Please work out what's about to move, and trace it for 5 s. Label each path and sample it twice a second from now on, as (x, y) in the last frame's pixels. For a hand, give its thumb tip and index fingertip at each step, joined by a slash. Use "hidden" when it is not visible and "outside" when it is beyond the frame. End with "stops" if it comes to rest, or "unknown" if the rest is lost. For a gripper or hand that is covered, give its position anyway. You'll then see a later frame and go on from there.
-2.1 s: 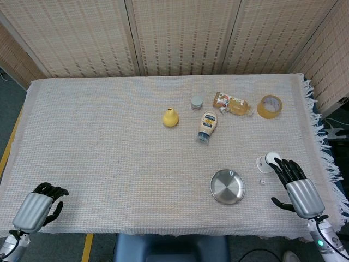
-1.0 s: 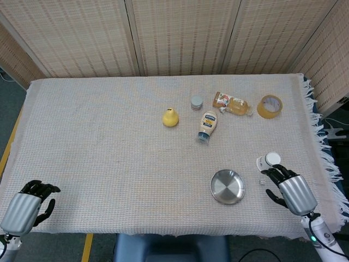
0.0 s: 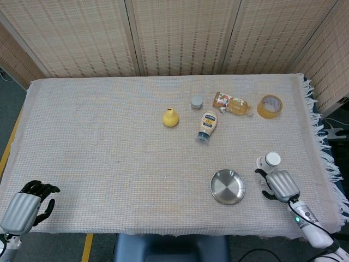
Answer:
small white die: (262, 182) (262, 182) (262, 182) (262, 182) (262, 182) (263, 182) (262, 181) (252, 183) (235, 185) (230, 186) (229, 189)
right robot hand: (263, 192)/(255, 171) (263, 189)/(258, 176) (262, 187)/(259, 178) (262, 186)/(261, 181) (264, 186)/(261, 178) (265, 186)/(262, 178) (264, 185)/(262, 178) (253, 186)/(252, 180) (239, 188)/(234, 178) (244, 181)/(238, 166) (257, 167)/(251, 150)

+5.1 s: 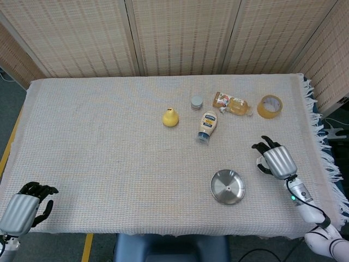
white paper cup: (268, 163) (268, 163) (268, 163) (268, 162) (264, 160) (249, 165) (232, 179) (230, 182) (227, 183) (229, 179) (229, 180)
right robot hand: (258, 165)/(252, 147) (264, 166)/(258, 149) (266, 166)/(260, 148) (268, 167)/(263, 151) (263, 164)/(262, 155) (250, 169)/(249, 161) (233, 182)/(231, 174) (228, 184)/(226, 177) (224, 186)/(221, 179) stops

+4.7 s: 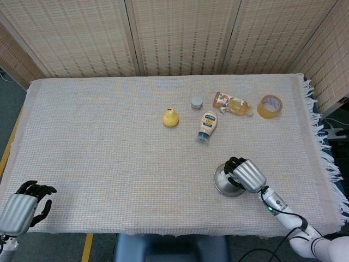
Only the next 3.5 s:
white paper cup: (232, 175) (226, 183) (232, 175) (234, 174) (230, 179) (238, 171) (261, 163) (261, 161)
right robot hand: (229, 179)/(226, 173) (222, 189)/(219, 183) (229, 178)/(226, 173) (230, 177)/(227, 172) (225, 183)/(223, 177) (233, 176)/(231, 170) (256, 165)/(255, 158) (259, 171)/(254, 146)

